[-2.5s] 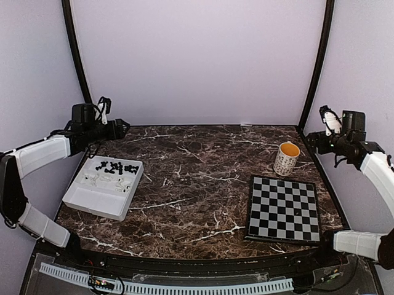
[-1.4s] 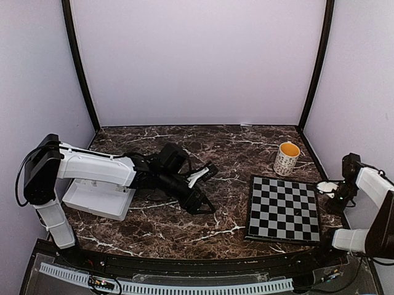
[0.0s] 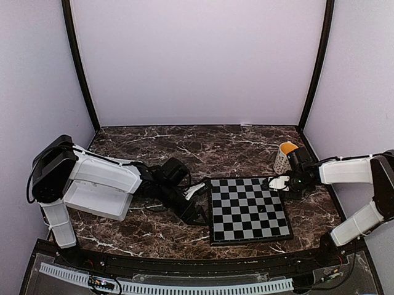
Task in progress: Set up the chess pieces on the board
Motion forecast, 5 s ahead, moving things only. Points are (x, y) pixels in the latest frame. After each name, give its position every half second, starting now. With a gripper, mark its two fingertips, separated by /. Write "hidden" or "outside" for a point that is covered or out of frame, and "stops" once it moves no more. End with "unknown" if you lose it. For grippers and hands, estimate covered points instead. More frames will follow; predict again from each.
black and grey chessboard: (249, 210) (246, 210) (244, 210) stops
white tray of chess pieces: (104, 187) (104, 187) (104, 187) (104, 187) (104, 187) (113, 199) (127, 209) (134, 211) stops
white chess piece: hidden hidden hidden (90, 180) hidden hidden hidden (118, 210) stops
white chess piece: (92, 183) (92, 183) (92, 183) (92, 183) hidden hidden hidden (121, 214) stops
robot's left gripper: (199, 217)/(207, 224) (150, 172)/(162, 175) (122, 180)/(138, 182) (121, 191)/(137, 194) (118, 208)/(135, 209) (139, 226)/(155, 230) (167, 237)/(183, 245) (164, 202)/(182, 210) (112, 187)/(122, 187) (113, 201)/(119, 201) (114, 205)/(120, 205)
robot's right gripper: (283, 195)/(284, 185) (275, 195)/(280, 179) (269, 190)/(279, 170) (268, 192)/(277, 171) (268, 192)/(277, 173) (268, 193)/(276, 173) (267, 194)/(276, 175) (266, 184)/(273, 165) (258, 178)/(264, 167) (259, 180)/(266, 168) (259, 182)/(266, 169)

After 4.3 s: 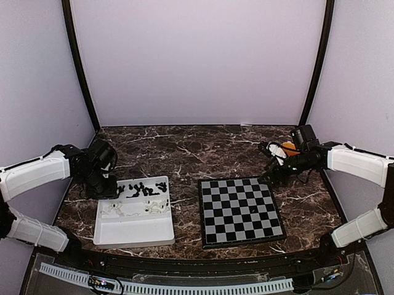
white chess piece: (118, 210) (118, 210) (118, 210) (118, 210) hidden hidden (213, 223) (209, 228) stops
robot's left gripper: (108, 197)/(117, 197) (114, 205)/(120, 205) (113, 207)/(119, 207) (115, 208)/(117, 208) (133, 185)/(135, 185) (202, 207)/(204, 208) (213, 219)/(215, 220) (207, 223)/(209, 225) (209, 224)/(210, 225) (207, 225)/(212, 229) (201, 201)/(210, 210)
robot's right gripper: (259, 181)/(266, 169) (259, 182)/(266, 169) (260, 183)/(266, 170) (260, 183)/(266, 171) (260, 183)/(267, 170) (263, 181)/(271, 169) stops

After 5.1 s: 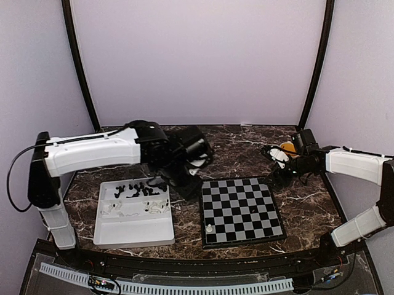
robot's left gripper: (185, 188)/(195, 196) (115, 198)/(125, 201) (117, 209)/(124, 211) (119, 215)/(123, 216) (132, 189)/(135, 190) (188, 226)/(189, 228) (206, 240)/(207, 242) (208, 238)/(209, 240) stops

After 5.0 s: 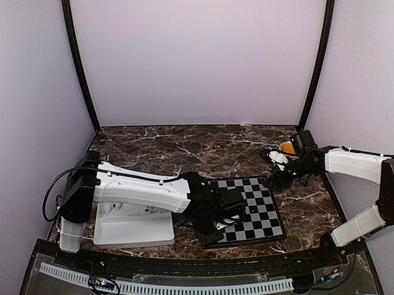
white chess pawn: (154, 210) (154, 210) (154, 210) (154, 210) (154, 210) (154, 210) (154, 211) (153, 212) (160, 197) (172, 178) (193, 174)
robot's left gripper: (209, 236)/(210, 239) (208, 235)/(211, 242) (200, 212)/(207, 224) (143, 198)/(150, 203) (147, 200)/(151, 204) (150, 206)/(155, 210) (150, 208)/(155, 212) (145, 208)/(151, 214) (145, 207)/(148, 211) (165, 180)/(168, 184) (190, 177)/(194, 179)
robot's right gripper: (264, 185)/(272, 172) (264, 185)/(272, 173) (264, 185)/(272, 173) (264, 186)/(272, 173) (264, 187)/(272, 175) (264, 187)/(272, 175) (264, 188)/(272, 175) (264, 188)/(272, 175) (264, 188)/(271, 176) (236, 164)/(241, 154) (202, 170)/(206, 162)

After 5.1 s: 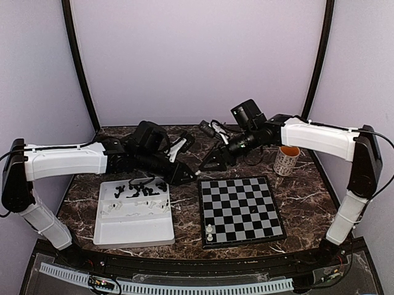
white chess pawn: (197, 173) hidden hidden hidden hidden (184, 212) (191, 222) (191, 232) (183, 235) (178, 234) (178, 234)
robot's left gripper: (192, 176)/(196, 179) (194, 176)/(198, 178) (194, 176)/(198, 178) (194, 176)/(197, 178) (193, 175)/(198, 178) (175, 159)/(186, 166) (166, 180)/(174, 185) (149, 166)/(160, 170) (147, 171)/(158, 174) stops
robot's right gripper: (200, 169)/(204, 162) (196, 171)/(199, 166) (196, 171)/(199, 167) (197, 170)/(200, 167) (198, 170)/(199, 169) (216, 174)/(217, 172) (216, 192)/(217, 184) (193, 227)/(191, 215) (192, 235)/(192, 222) (190, 237)/(188, 226) (184, 237)/(181, 226)

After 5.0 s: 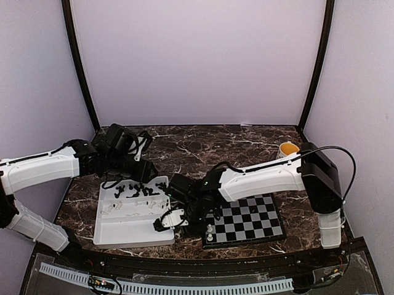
white chess pawn: (178, 234) hidden hidden hidden hidden (186, 152) (186, 150) (189, 149) (197, 169) hidden hidden
robot's left gripper: (146, 171)/(157, 174) (147, 171)/(157, 174) (146, 172)/(157, 175) (146, 174)/(156, 177) (154, 159)/(161, 164) (184, 157)/(192, 162) (190, 153)/(193, 155) (192, 156)/(193, 157) (199, 179)/(200, 179) (200, 198)/(201, 198) (200, 200)/(201, 200)
robot's right gripper: (185, 237)/(181, 226) (180, 240)/(176, 229) (180, 240)/(178, 234) (178, 228)/(177, 223) (179, 156)/(180, 155) (183, 147)/(183, 148) (183, 146)/(183, 147) (187, 143)/(188, 142) (219, 166)/(217, 154) (210, 189)/(203, 175) (204, 193)/(201, 188)

